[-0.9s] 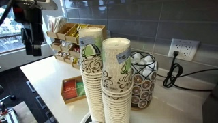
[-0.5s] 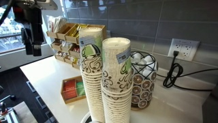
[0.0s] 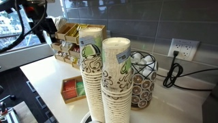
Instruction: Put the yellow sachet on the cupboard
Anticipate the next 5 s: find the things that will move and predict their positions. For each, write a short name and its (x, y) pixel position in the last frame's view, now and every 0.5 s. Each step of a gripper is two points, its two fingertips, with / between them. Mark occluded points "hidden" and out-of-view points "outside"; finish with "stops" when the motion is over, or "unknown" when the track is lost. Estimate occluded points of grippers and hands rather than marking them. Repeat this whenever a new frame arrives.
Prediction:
gripper: (54, 43)/(44, 43) (61, 31)/(51, 32) (63, 30)/(53, 30) (68, 31)/(59, 29) (71, 33)/(63, 30) (74, 34)/(67, 31) (75, 34)/(71, 32) (75, 34)/(73, 33) (77, 35)/(72, 33) (77, 35)/(74, 33) (75, 33)/(75, 33)

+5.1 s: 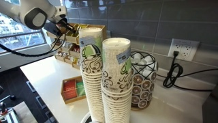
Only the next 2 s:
yellow sachet: (75, 32) (68, 28) (54, 33) (51, 50) (62, 73)
gripper: (75, 32)/(75, 32) (71, 24)/(70, 24) (58, 30)/(58, 30) (54, 47)/(54, 47) (58, 56)/(56, 55)

